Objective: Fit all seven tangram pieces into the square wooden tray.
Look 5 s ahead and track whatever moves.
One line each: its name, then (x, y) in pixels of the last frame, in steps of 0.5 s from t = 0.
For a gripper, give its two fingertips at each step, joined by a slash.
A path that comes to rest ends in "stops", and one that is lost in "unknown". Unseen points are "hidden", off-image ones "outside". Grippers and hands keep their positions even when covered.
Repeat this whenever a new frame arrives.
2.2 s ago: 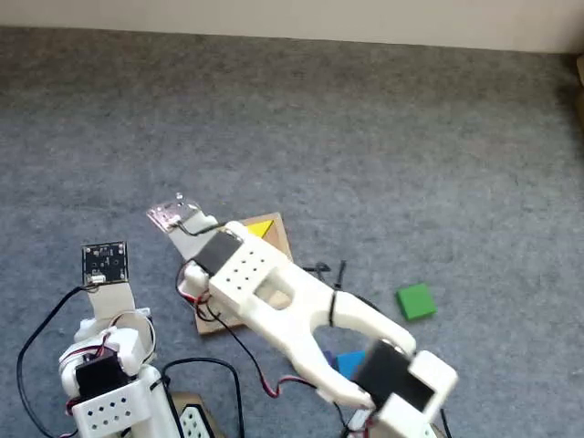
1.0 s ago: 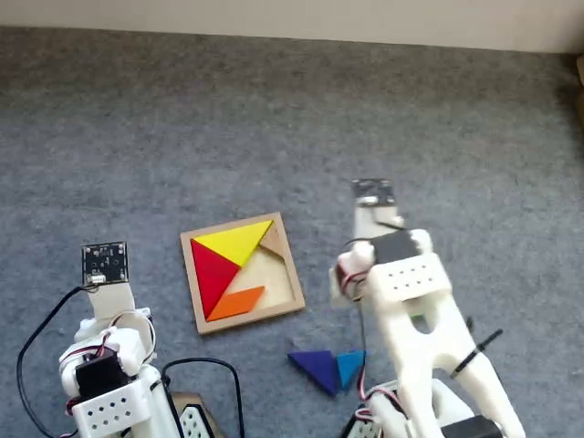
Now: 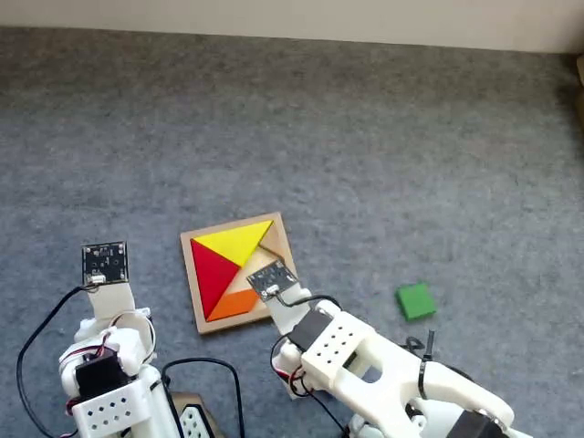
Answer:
purple triangle: hidden hidden hidden hidden (308, 372) (282, 309) (267, 274) (270, 281) (272, 288) (274, 292) hidden
right gripper: (308, 377)/(334, 359) (307, 377)/(333, 359) (308, 377)/(332, 358) (307, 377)/(328, 359) (305, 377)/(322, 361) (278, 317)/(298, 310) (264, 282)/(286, 280) (270, 286)/(291, 281) (276, 289)/(297, 282) (277, 297)/(297, 288) (271, 306)/(291, 295)

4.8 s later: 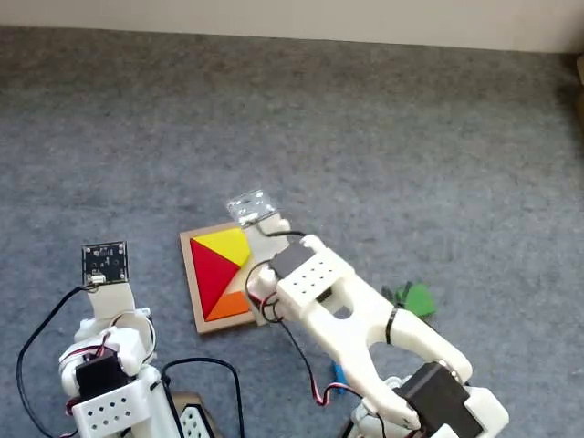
right gripper: (272, 306)/(292, 295) (270, 308)/(290, 297) (277, 309)/(297, 299) (251, 295)/(271, 285) (256, 278)/(276, 269) (262, 278)/(282, 271) (257, 278)/(277, 272) (265, 283)/(286, 276) (283, 292)/(304, 284) (337, 294)/(364, 290) (391, 296)/(423, 297)

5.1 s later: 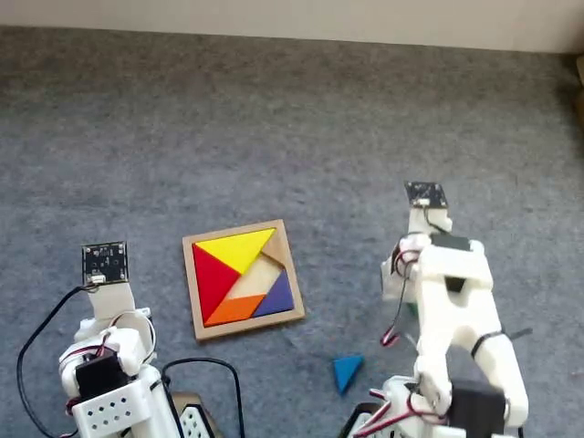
green square: (415, 301) (419, 296) (421, 293) (422, 293) (422, 292) (418, 289) hidden hidden (264, 271) stops
right gripper: (401, 297)/(435, 298) (403, 292)/(439, 293) (405, 290)/(441, 290) (405, 291)/(440, 291) (406, 291)/(440, 291) (402, 286)/(436, 287) (302, 284)/(331, 267) (253, 279)/(278, 258) stops

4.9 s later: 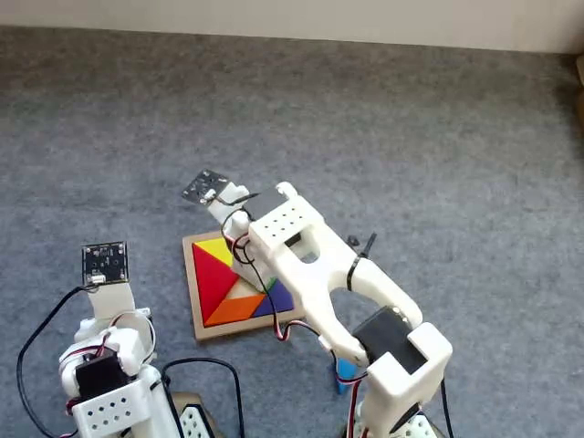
small blue triangle: (346, 371) (346, 371) (346, 371) (346, 371) (345, 371) (344, 370) hidden hidden hidden hidden (321, 333)
right gripper: (251, 280)/(276, 258) (269, 276)/(295, 256) (301, 291)/(328, 272) (328, 345)/(358, 330) (315, 360)/(347, 349) (322, 368)/(352, 357) (333, 354)/(359, 342) (332, 343)/(356, 330) (324, 335)/(350, 323) (310, 338)/(339, 328) (306, 335)/(334, 323)

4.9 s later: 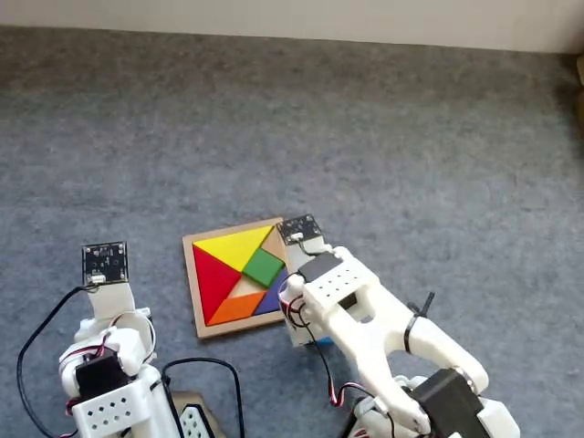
small blue triangle: (322, 334) (319, 331) (317, 330) (317, 331) (317, 333) (319, 338) (320, 340) (321, 337) (303, 302) hidden hidden
right gripper: (307, 337)/(335, 326) (304, 326)/(328, 311) (297, 322)/(324, 309) (297, 321)/(328, 312) (302, 324)/(333, 317) (301, 334)/(333, 328) (303, 339)/(333, 332) (314, 338)/(332, 330) (306, 314)/(319, 303) (306, 308)/(319, 297) (303, 316)/(317, 305)

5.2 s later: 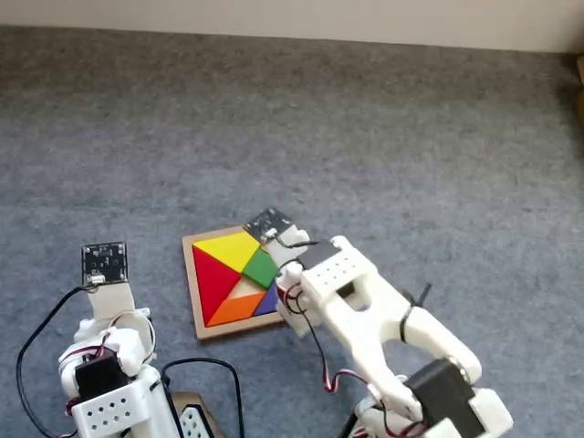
purple triangle: (278, 297) (276, 297) (265, 299) hidden (265, 299) hidden (265, 299) (265, 299) hidden (265, 299) hidden
small blue triangle: hidden hidden hidden hidden (236, 295) hidden hidden hidden hidden (231, 280) hidden
square wooden tray: (245, 277) (243, 277) (233, 276) stops
right gripper: (302, 323)/(316, 311) (300, 320)/(314, 308) (275, 308)/(286, 293) (249, 304)/(257, 287) (238, 302)/(246, 286) (235, 301)/(243, 285) (228, 288)/(239, 273) (231, 295)/(242, 281) (231, 301)/(240, 286) (230, 293)/(240, 278) (231, 301)/(241, 286)

